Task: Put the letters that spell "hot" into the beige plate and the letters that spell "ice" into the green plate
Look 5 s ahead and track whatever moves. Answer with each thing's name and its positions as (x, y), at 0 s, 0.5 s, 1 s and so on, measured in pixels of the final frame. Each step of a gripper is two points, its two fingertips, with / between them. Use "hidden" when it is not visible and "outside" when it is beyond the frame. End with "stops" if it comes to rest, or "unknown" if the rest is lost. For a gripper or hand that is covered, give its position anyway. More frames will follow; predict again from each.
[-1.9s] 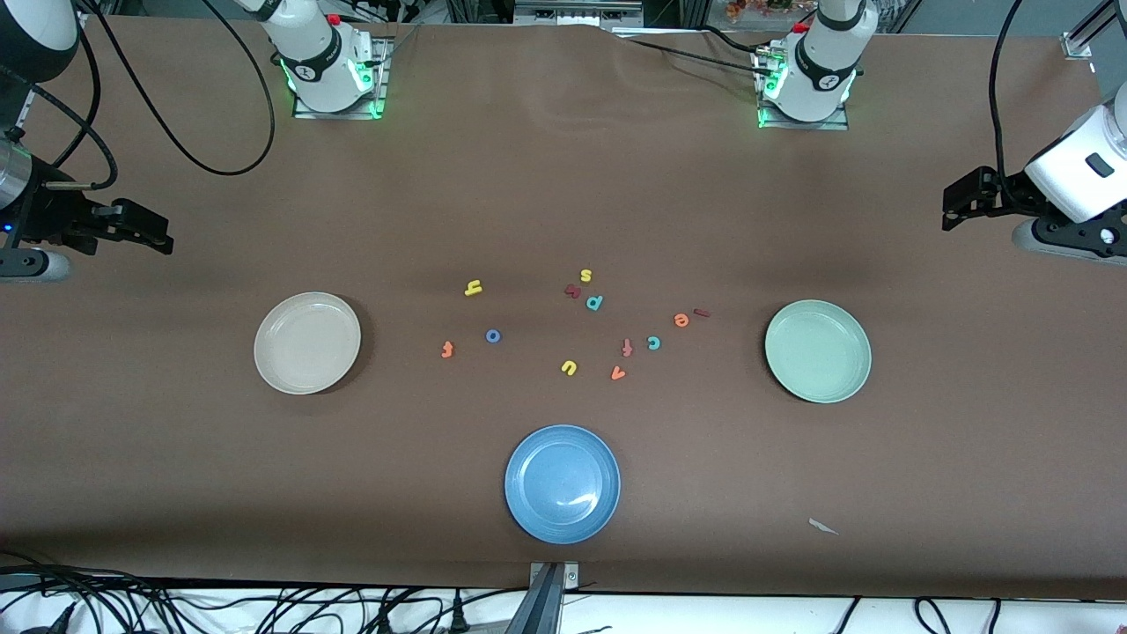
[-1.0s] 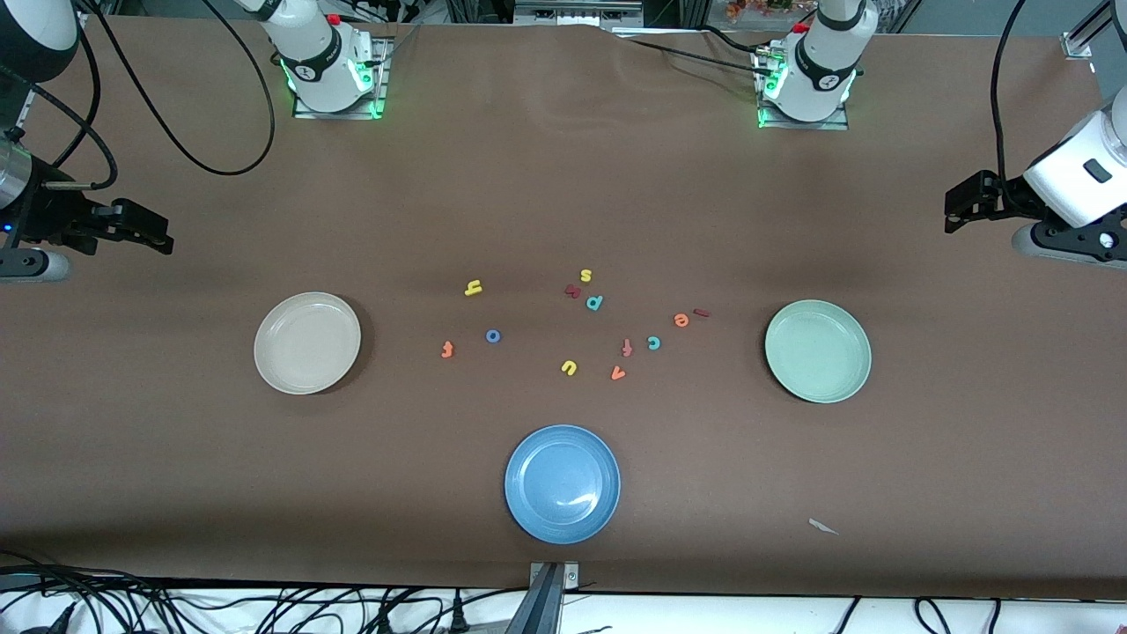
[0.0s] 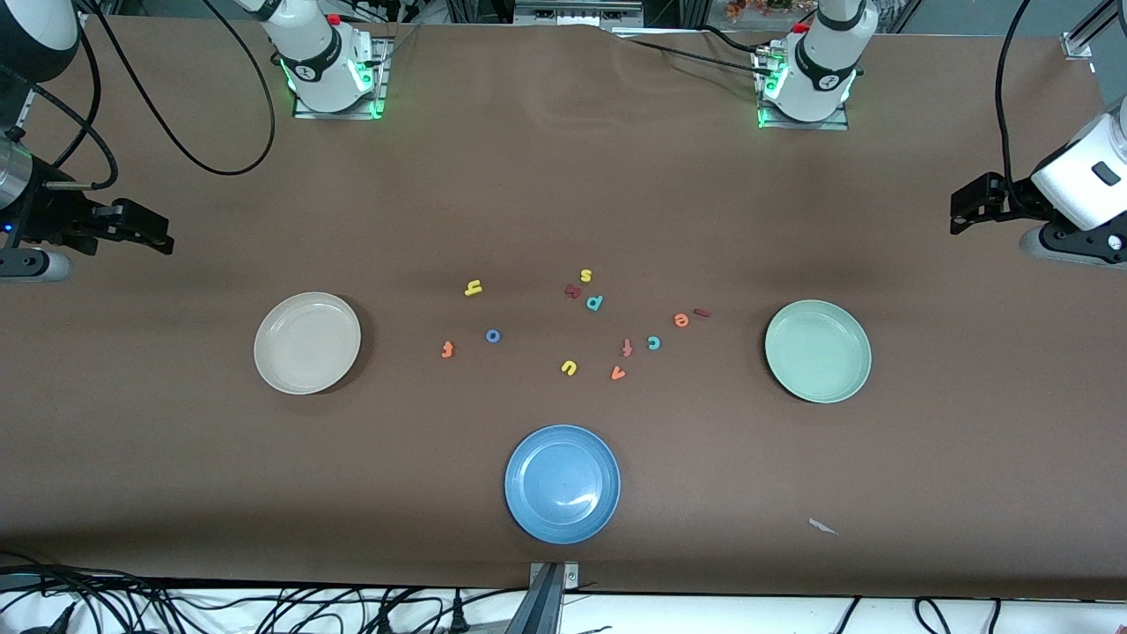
robot's left gripper: (954, 226)/(1027, 237) (953, 226)/(1027, 237) (949, 226)/(1023, 237) (949, 226)/(1023, 237) (949, 226)/(1022, 237) (947, 226)/(1021, 237) (946, 226)/(1020, 237) (938, 225)/(1011, 238) (938, 225)/(1011, 238) (939, 224)/(1012, 238) (919, 218)/(992, 234)
robot's right gripper: (99, 249)/(169, 248) (99, 249)/(169, 249) (100, 249)/(169, 248) (100, 249)/(169, 248) (100, 249)/(169, 248) (100, 249)/(169, 248) (100, 249)/(169, 248) (100, 249)/(170, 248) (101, 249)/(171, 248) (114, 250)/(183, 248) (189, 258)/(254, 261)

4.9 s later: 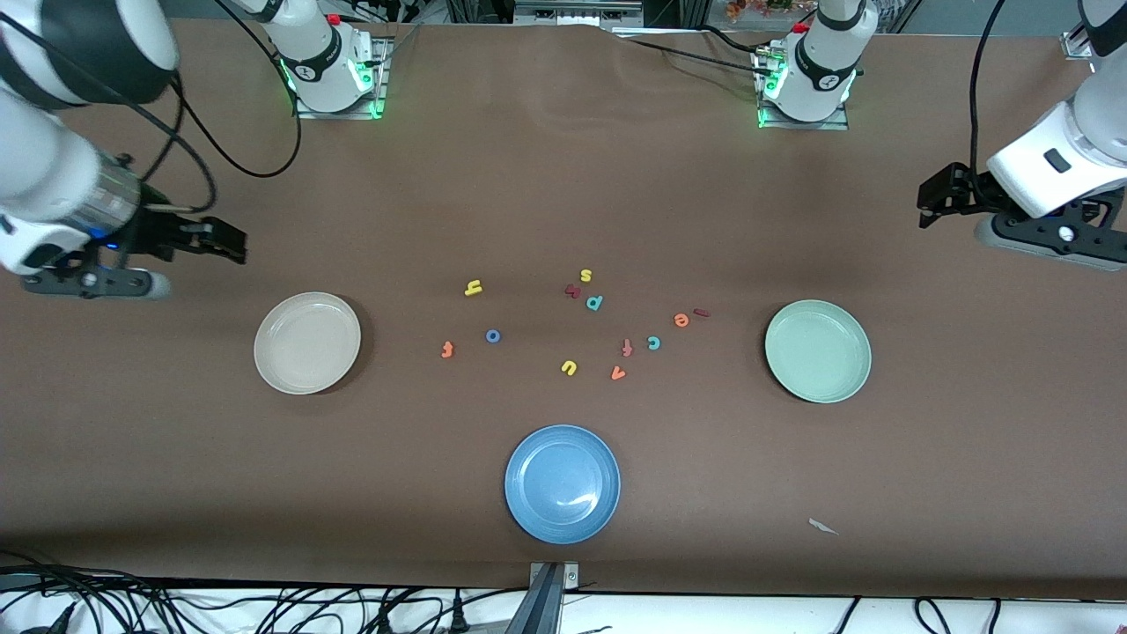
robot's left gripper: (924, 220)/(997, 236) (823, 226)/(885, 251) (769, 294)/(822, 319) (691, 303)/(734, 332) (649, 308)/(687, 339) (640, 323)/(672, 356) (643, 327)/(664, 356) (644, 328)/(660, 351) (652, 338)/(660, 349) (670, 345)/(678, 357) (752, 355)/(762, 366)
robot's right gripper: (176, 256)/(242, 258) (275, 278)/(335, 286) (343, 306)/(398, 315) (376, 316)/(425, 326) (403, 329)/(448, 337) (417, 343)/(460, 350) (429, 346)/(463, 351) (437, 350)/(457, 354) (442, 353)/(451, 355) (419, 359)/(428, 360) (336, 345)/(346, 345)

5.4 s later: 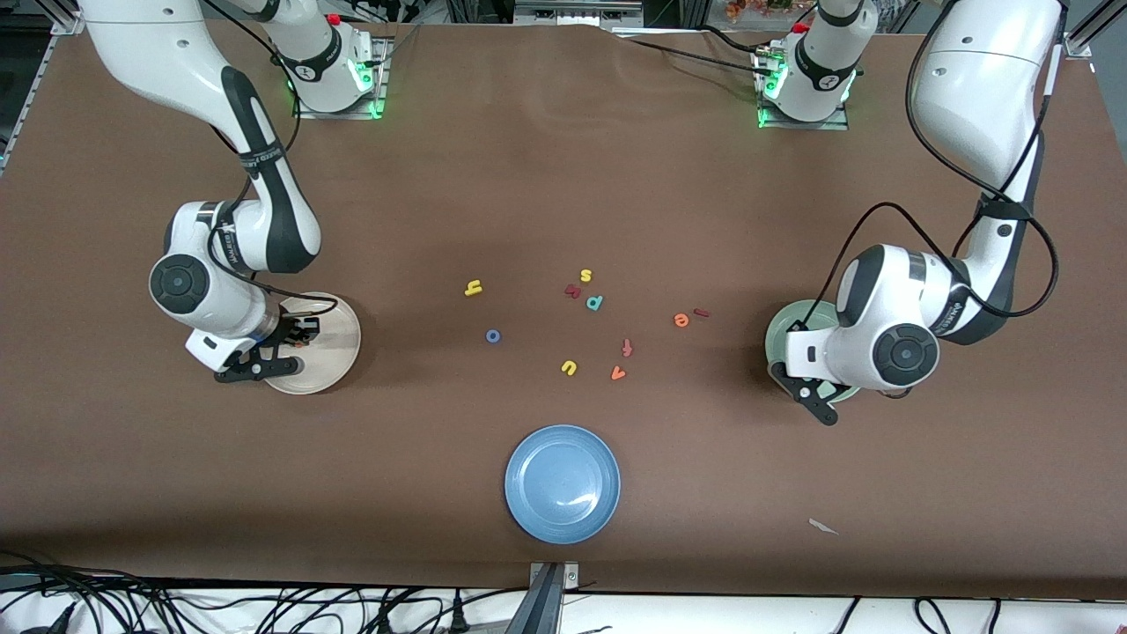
orange letter e: (681, 321) (681, 321) (681, 321) (681, 321) hidden hidden (681, 321) (681, 321) (689, 323) (704, 327) hidden
robot's left gripper: (797, 347)/(807, 357) (795, 347)/(805, 356) (786, 340)/(803, 357) (774, 329)/(808, 365) (706, 305)/(741, 338) (679, 302)/(712, 333) (668, 299)/(699, 330) (668, 304)/(691, 328) (677, 315)/(686, 325) (697, 318)/(708, 328) (782, 331)/(793, 341)
robot's right gripper: (294, 343)/(304, 341) (311, 344)/(347, 341) (376, 330)/(420, 334) (425, 327)/(469, 333) (456, 333)/(501, 334) (470, 333)/(510, 332) (474, 336)/(502, 336) (478, 339)/(499, 339) (480, 339)/(497, 339) (483, 339)/(496, 340) (442, 348)/(456, 348)

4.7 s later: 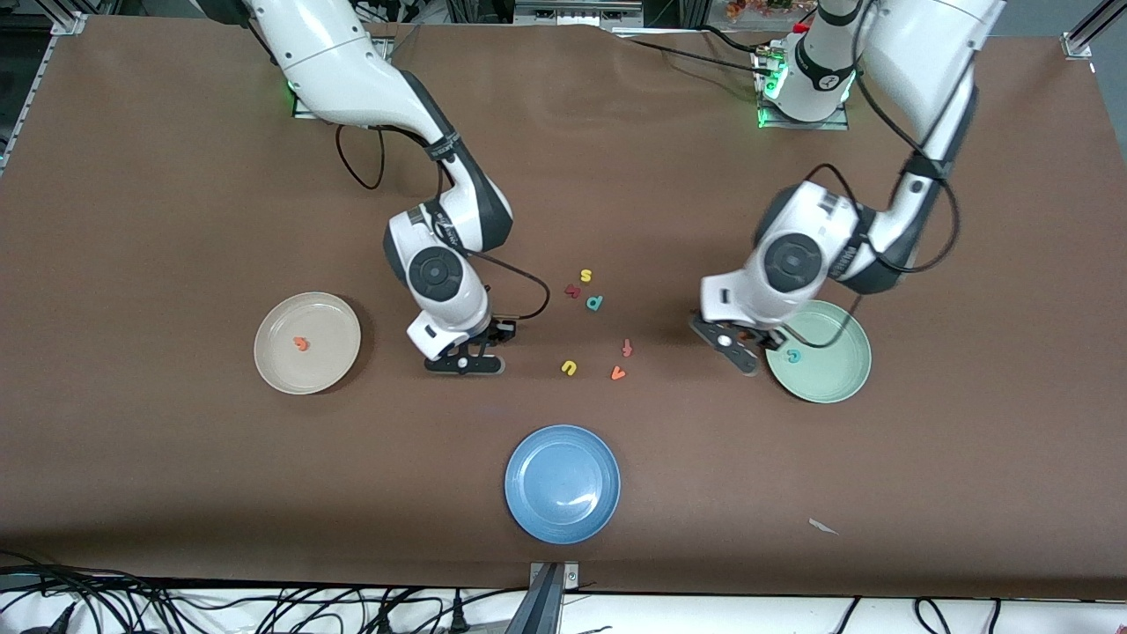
robot's left gripper: (732, 323)/(744, 333) (798, 331)/(809, 340) (802, 331)/(814, 339) (804, 333)/(816, 342) (812, 342)/(824, 351) (801, 330)/(833, 355) (737, 294)/(768, 332) (689, 276)/(710, 316) (694, 288)/(704, 325) (695, 297)/(700, 325) (700, 306)/(703, 323)
robot's right gripper: (478, 342)/(492, 342) (406, 347)/(421, 346) (329, 335)/(343, 332) (319, 333)/(349, 330) (375, 308)/(415, 327) (430, 282)/(459, 314) (457, 280)/(482, 313) (457, 280)/(482, 312) (461, 279)/(485, 307) (468, 279)/(486, 301) (470, 281)/(485, 298)

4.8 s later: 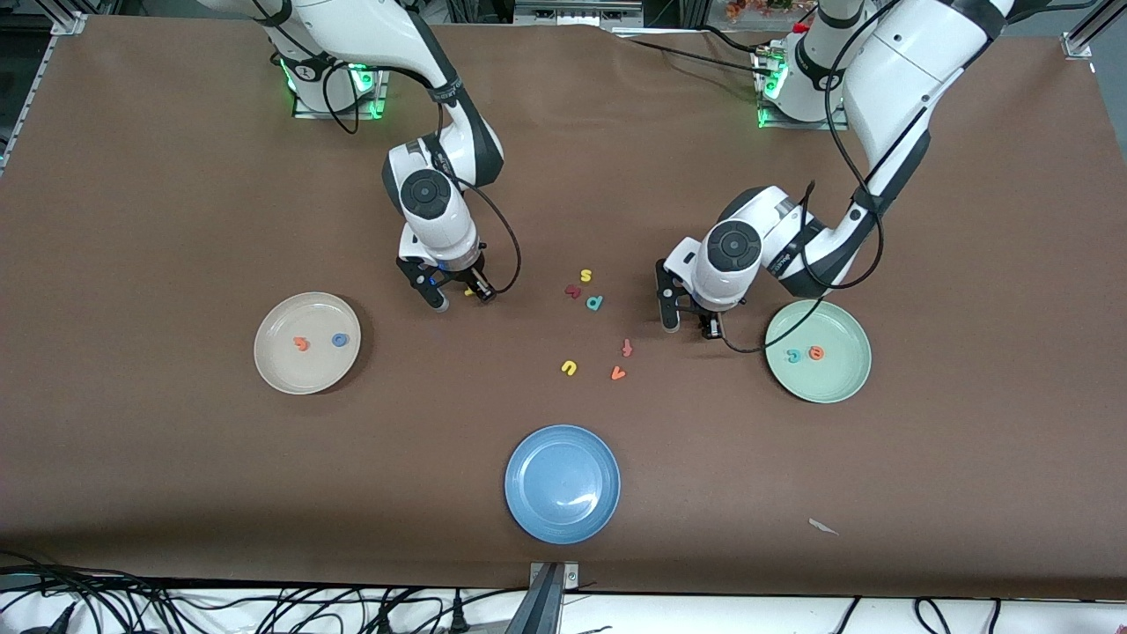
yellow letter h: (472, 289) (472, 289) (472, 289) (472, 291) (472, 291) (451, 292) (389, 300) (333, 313) (306, 326) hidden hidden
robot's left gripper: (699, 303)/(703, 325) (701, 312)/(702, 317) (718, 316)/(720, 321) (806, 331)/(808, 336) (796, 324)/(797, 329) (795, 314)/(808, 344) (815, 293)/(846, 338) (817, 286)/(869, 320) (868, 273)/(928, 296) (896, 257)/(966, 271) (924, 220)/(997, 229)
robot's right gripper: (470, 281)/(485, 299) (470, 282)/(484, 297) (471, 283)/(483, 296) (472, 284)/(481, 294) (472, 284)/(481, 294) (459, 285)/(470, 293) (379, 296)/(393, 299) (316, 304)/(331, 304) (289, 326)/(321, 328) (321, 322)/(370, 330) (326, 310)/(377, 318)

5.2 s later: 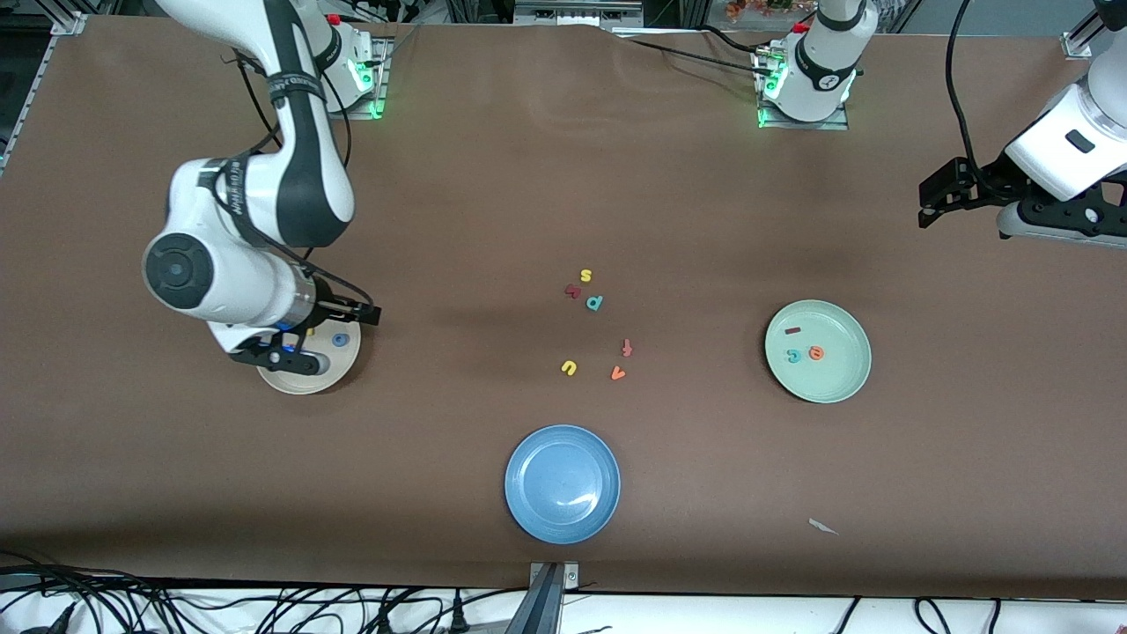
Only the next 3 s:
robot's right gripper: (320, 306)/(371, 316) (275, 302)/(330, 309) (191, 267)/(249, 272) (151, 224)/(214, 227) (133, 226)/(199, 228) stops

